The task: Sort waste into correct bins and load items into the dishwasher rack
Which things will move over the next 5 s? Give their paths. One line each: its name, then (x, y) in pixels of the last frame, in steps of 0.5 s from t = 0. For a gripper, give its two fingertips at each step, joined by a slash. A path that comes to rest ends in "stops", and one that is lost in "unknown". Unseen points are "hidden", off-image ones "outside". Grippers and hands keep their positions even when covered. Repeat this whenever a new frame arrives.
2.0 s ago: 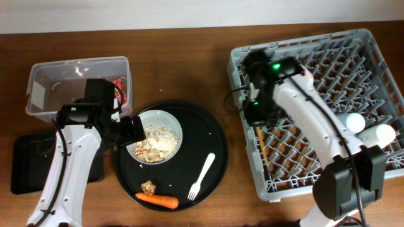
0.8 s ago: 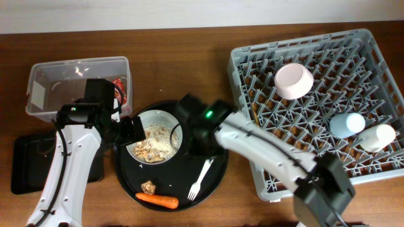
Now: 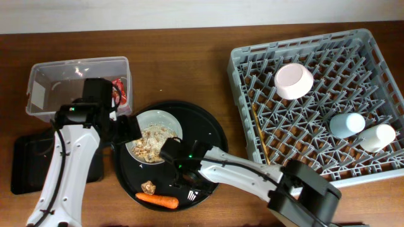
white plastic fork: (201, 177) (199, 177) (199, 175) (212, 157) (263, 123) (270, 124) (268, 130) stops
robot's left gripper: (103, 145)/(135, 134) (90, 149)/(121, 134) (90, 149)/(121, 134) (90, 149)/(121, 134) (90, 149)/(121, 134) (90, 150)/(121, 135) (90, 150)/(121, 135) (90, 150)/(121, 135) (101, 143)/(132, 130) (161, 121)/(190, 115) (177, 132)/(196, 127)
robot's right gripper: (183, 185)/(202, 190) (187, 187)/(201, 191) (191, 189)/(197, 190) (206, 164)/(212, 165) (265, 125)/(272, 125) (270, 135)/(276, 134) (262, 137)/(278, 134) (261, 137)/(278, 133) (249, 110)/(270, 106) (281, 111)/(305, 112) (281, 111)/(305, 112)

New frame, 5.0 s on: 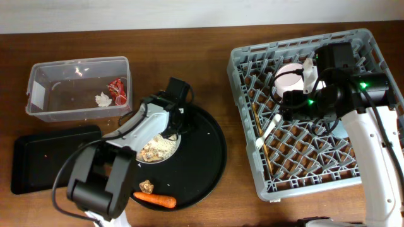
pale grey plate: (153, 136) (154, 133) (155, 132) (153, 136) (150, 140) (147, 141) (138, 143) (111, 144) (90, 147) (81, 149) (79, 141)
rice and food scraps: (153, 143) (155, 140) (156, 139) (154, 143) (152, 147) (149, 148) (140, 150) (116, 151) (95, 153) (84, 156) (77, 158)
orange carrot: (155, 200) (144, 196) (141, 195) (151, 200) (156, 204) stops
brown food lump: (146, 187) (139, 182) hidden (148, 190) stops
robot's left gripper: (177, 132)/(196, 127) (178, 142)/(189, 141) (179, 143)/(185, 143) (181, 141)/(181, 141) (180, 141)/(180, 141) (175, 145)/(175, 145) (168, 145)/(168, 145) (149, 146)/(149, 146) (117, 134)/(117, 134) (108, 131)/(108, 131) (89, 125)/(89, 125)
robot's right gripper: (281, 111)/(305, 112) (281, 112)/(305, 113) (282, 116)/(305, 118) stops

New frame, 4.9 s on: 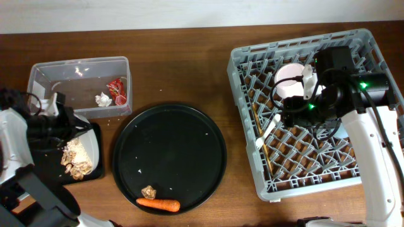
pale grey plate: (81, 143) (74, 134) (69, 133) (72, 131) (62, 127) (61, 127) (133, 116) (162, 135) (174, 146) stops
orange carrot: (158, 204) (158, 204) (158, 204) (158, 204) (158, 204) (158, 204) (158, 204) (163, 204) (169, 204) stops
brown food lump: (149, 192) (149, 192) (149, 192) (149, 192) (149, 192) (149, 192) (149, 192) (153, 194) (157, 195) stops
robot's left gripper: (93, 126)/(93, 126) (72, 121)/(72, 121) (64, 121)/(64, 121) (64, 119)/(64, 119) (52, 118)/(52, 118) (52, 118)/(52, 118) (125, 109)/(125, 109) (183, 135)/(183, 135) (164, 143)/(183, 148) (87, 140)/(122, 126) (84, 142)/(118, 127)
robot's right gripper: (282, 119)/(306, 120) (283, 119)/(306, 121) (282, 119)/(306, 121) (282, 119)/(306, 121) (282, 119)/(306, 121) (282, 119)/(306, 121) (282, 119)/(306, 121) (282, 119)/(306, 121) (279, 119)/(307, 121) (218, 119)/(243, 113) (196, 142)/(211, 140)

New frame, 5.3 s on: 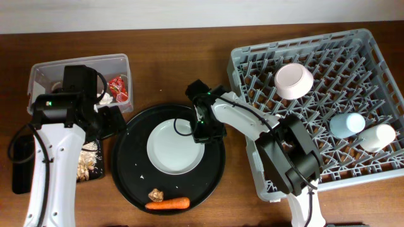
pale grey plate: (175, 146) (228, 79) hidden hidden hidden hidden hidden hidden hidden hidden hidden
orange carrot: (167, 204) (166, 204) (165, 204) (165, 204) (165, 204) (165, 204) (165, 204) (165, 204) (165, 203) (165, 197) (162, 191)
robot's left gripper: (84, 142)/(118, 127) (84, 143)/(118, 128) (84, 143)/(118, 128) (85, 143)/(119, 128) (86, 143)/(120, 128) (87, 143)/(121, 128) (87, 143)/(121, 128) (88, 143)/(122, 128) (143, 188)/(169, 165) (171, 211)/(192, 186) (164, 192)/(172, 181)
robot's right gripper: (202, 143)/(203, 143) (261, 75)/(262, 75) (363, 65)/(363, 65) outside (398, 65)/(398, 65) (360, 71)/(362, 72) (336, 73)/(366, 82) (302, 76)/(337, 84) (263, 95)/(295, 92) stops

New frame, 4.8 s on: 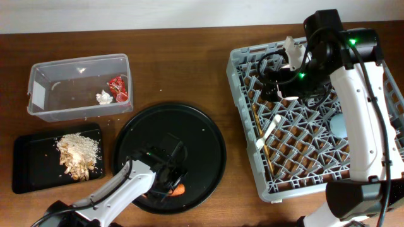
orange carrot: (163, 192) (160, 187) (142, 178) (114, 176) (87, 173) (76, 173) stops
brown food lump: hidden hidden (157, 166) (157, 166) (157, 166) (157, 166) (157, 166) hidden (152, 162) (151, 160) (149, 158)
robot's left gripper: (164, 199)/(180, 178) (162, 188)/(168, 181) (143, 181)/(148, 173) (87, 164)/(88, 155) (77, 174)/(78, 165) (66, 170)/(72, 150) (109, 158)/(122, 139) (150, 172)/(168, 158) (156, 166)/(162, 161) (101, 149)/(105, 142) (116, 153)/(124, 144)

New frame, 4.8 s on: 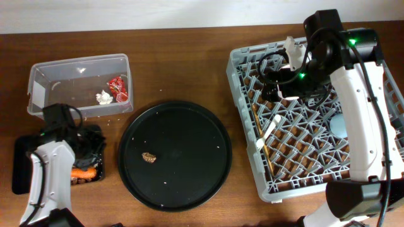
brown food lump: (149, 158) hidden hidden hidden hidden hidden hidden (65, 160) (65, 163) hidden hidden
robot's left gripper: (99, 156)/(103, 149) (146, 157)/(160, 147) (146, 166)/(160, 156) (148, 161)/(155, 156) (117, 147)/(120, 142) (66, 165)/(67, 160) (56, 159)/(57, 154) (60, 171)/(65, 159) (65, 151)/(78, 125) (127, 129)/(157, 127) (104, 127)/(139, 126)
robot's right gripper: (264, 97)/(295, 94) (264, 97)/(295, 94) (264, 97)/(295, 94) (264, 97)/(295, 94) (264, 97)/(295, 95) (264, 97)/(295, 95) (264, 98)/(295, 95) (264, 98)/(295, 95) (264, 97)/(295, 95) (264, 97)/(295, 95) (261, 111)/(291, 109)

